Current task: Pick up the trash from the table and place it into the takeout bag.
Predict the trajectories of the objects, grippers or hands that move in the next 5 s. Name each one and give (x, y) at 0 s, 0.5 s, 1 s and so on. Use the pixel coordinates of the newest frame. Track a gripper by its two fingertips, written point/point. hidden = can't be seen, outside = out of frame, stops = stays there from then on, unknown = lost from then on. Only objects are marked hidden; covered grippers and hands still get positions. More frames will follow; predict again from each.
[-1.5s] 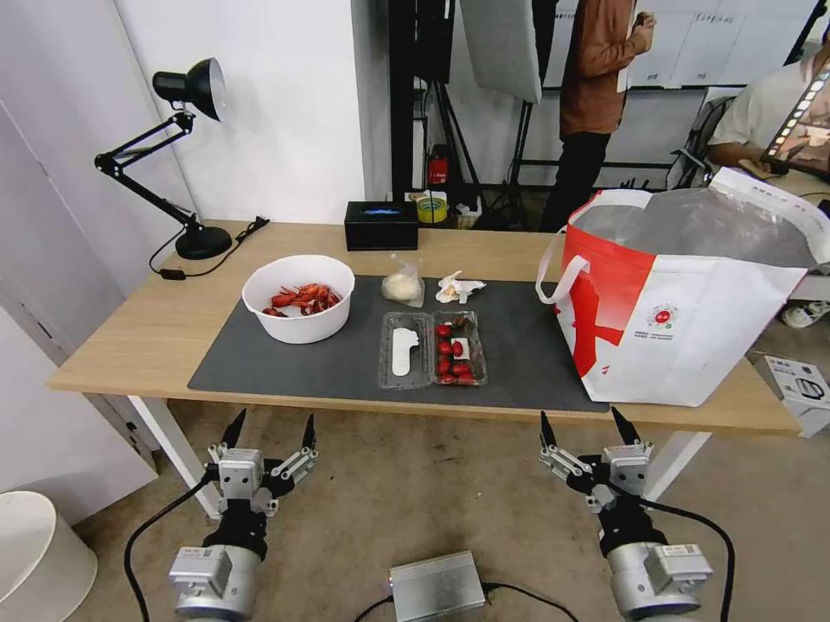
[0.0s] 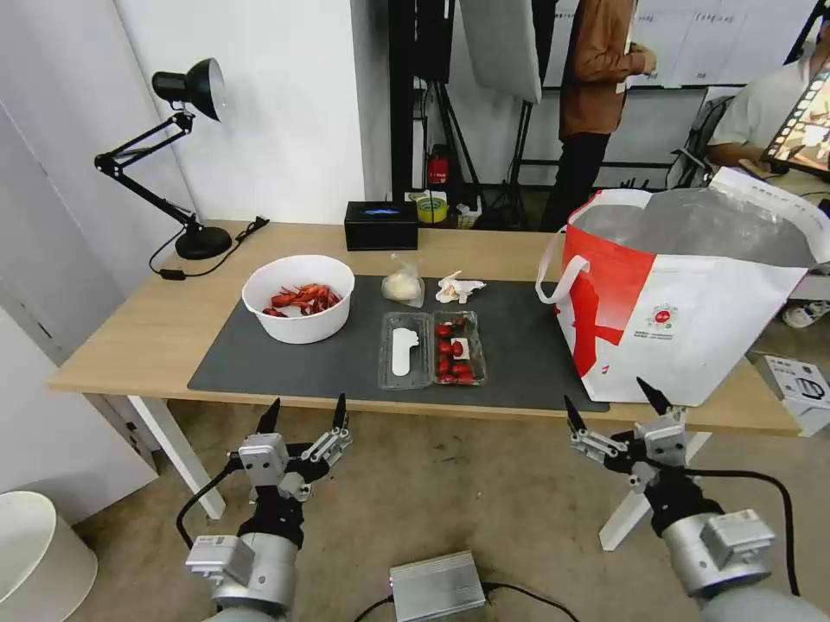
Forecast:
robot's left gripper: (277, 403)/(343, 396) (282, 415)/(348, 407) (296, 423)/(351, 402) (317, 440)/(357, 403) (344, 423)/(378, 383) (376, 406)/(411, 368) (415, 404)/(452, 368) (419, 397)/(455, 362) (417, 397)/(454, 362) (415, 394)/(452, 359) (412, 392)/(447, 356)
robot's right gripper: (639, 387)/(566, 403) (632, 378)/(560, 399) (622, 374)/(552, 398) (619, 376)/(550, 400) (623, 377)/(554, 400) (628, 381)/(558, 401) (633, 391)/(563, 409) stops

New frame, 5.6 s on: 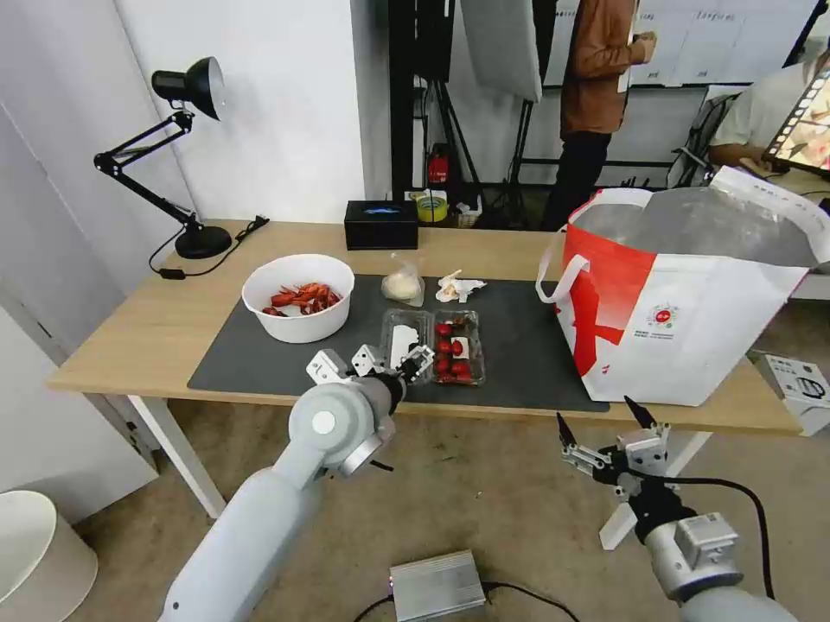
clear plastic box of cherry tomatoes: (432, 347) (432, 346) (434, 343) (444, 342) (456, 343) stops
robot's left gripper: (401, 389)/(434, 350) (392, 385)/(424, 345) (390, 368)/(419, 327) (409, 363)/(438, 321) (428, 361)/(460, 320) (431, 342)/(468, 306) (438, 318)/(464, 310) (442, 339)/(442, 339) (449, 349)/(449, 349) (449, 364)/(449, 364) (448, 362)/(448, 362)
robot's right gripper: (627, 402)/(559, 418) (623, 403)/(555, 420) (618, 406)/(551, 422) (616, 407)/(549, 423) (619, 405)/(552, 420) (621, 402)/(554, 418) (628, 398)/(559, 413) (620, 397)/(556, 401) (594, 374)/(546, 357) (584, 355)/(546, 330) (572, 340)/(538, 308)

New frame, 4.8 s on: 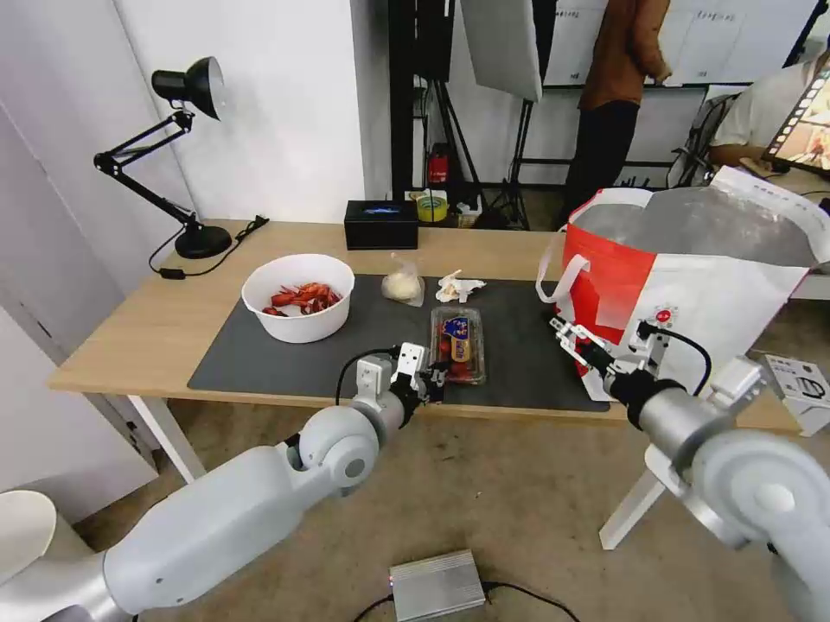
robot's right gripper: (578, 346)/(543, 316) (547, 342)/(511, 313) (517, 341)/(481, 312) (506, 332)/(469, 304) (498, 336)/(461, 309) (495, 338)/(459, 310) (487, 338)/(450, 311) (480, 336)/(444, 309) (478, 339)/(441, 313) (473, 339)/(441, 316) (464, 336)/(450, 325)

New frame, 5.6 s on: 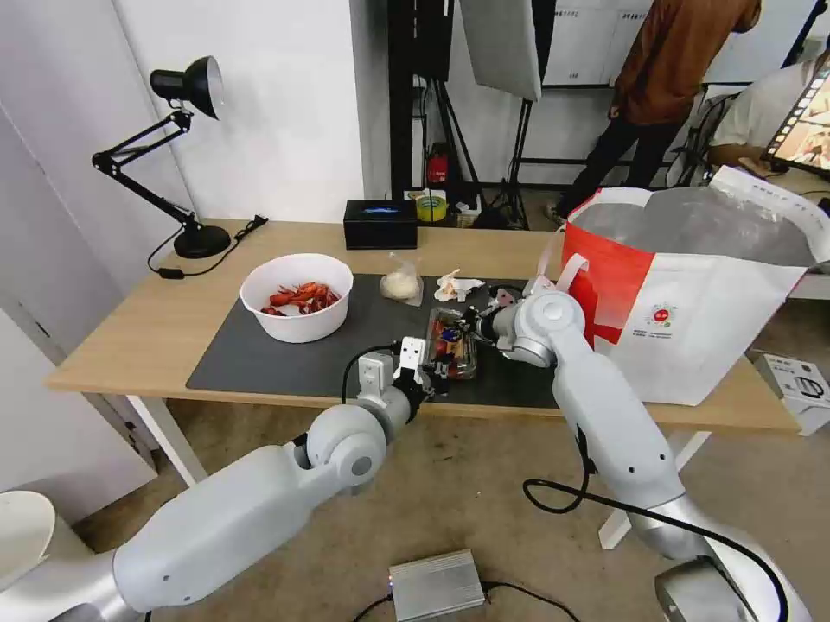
clear plastic box of cherry tomatoes: (451, 343) (454, 345) (458, 341) (461, 323) (471, 283) (491, 226) (566, 188) (647, 166) (677, 191) (686, 209) (675, 215)
robot's left gripper: (452, 356)/(453, 356) (431, 347)/(441, 348) (384, 351)/(419, 355) (328, 368)/(381, 371) (308, 375)/(362, 376) (297, 380)/(352, 377) (299, 380)/(354, 377) (304, 379)/(359, 377) stops
robot's right gripper: (459, 330)/(458, 330) (462, 330)/(461, 329) (465, 325)/(464, 325) (465, 298)/(465, 298) (465, 250)/(464, 250) (489, 189)/(489, 189) (580, 151)/(579, 151) (665, 133)/(664, 132) (698, 159)/(697, 159) (705, 181)/(705, 180) (699, 194)/(698, 194)

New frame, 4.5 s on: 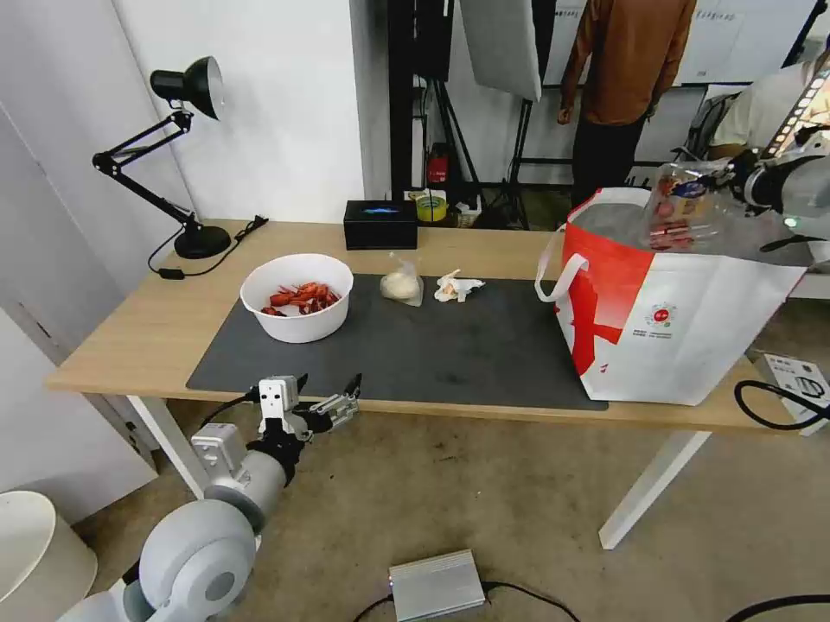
clear plastic box of cherry tomatoes: (686, 209) (675, 215) (663, 222) (656, 225) hidden hidden hidden hidden hidden hidden hidden
robot's left gripper: (304, 378)/(360, 377) (306, 378)/(362, 376) (307, 379)/(362, 377) (307, 380)/(363, 378) (306, 378)/(362, 376) (306, 377)/(362, 375) (298, 373)/(355, 372) (282, 366)/(341, 371) (246, 370)/(308, 374) (231, 375)/(292, 384) (238, 398)/(298, 407)
robot's right gripper: (705, 181)/(705, 180) (699, 194)/(698, 194) (687, 199)/(687, 199) (694, 199)/(683, 174) (702, 206)/(678, 155) (700, 201)/(674, 150) (654, 200)/(609, 182) (610, 245)/(556, 265) (600, 314)/(545, 334) (586, 383)/(534, 404) (589, 414)/(536, 433)

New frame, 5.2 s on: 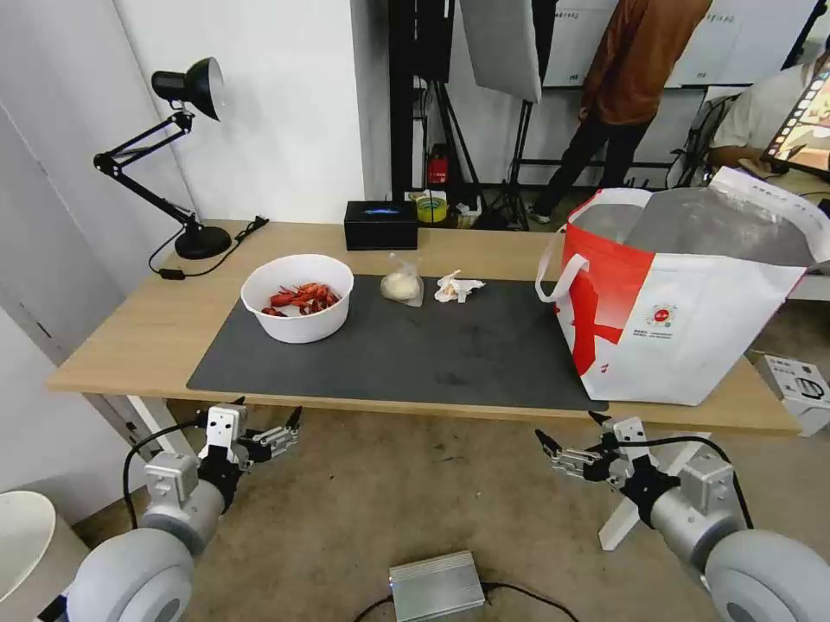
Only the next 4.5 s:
robot's left gripper: (241, 401)/(301, 409) (241, 405)/(300, 412) (246, 404)/(305, 412) (249, 403)/(307, 411) (259, 399)/(316, 407) stops
robot's right gripper: (592, 416)/(538, 435) (592, 419)/(538, 438) (590, 421)/(537, 440) (570, 376)/(519, 393) (549, 316)/(500, 332) (512, 287)/(464, 300) (491, 277)/(444, 286) (486, 271)/(440, 276) (482, 271)/(437, 274) (478, 271)/(435, 275)

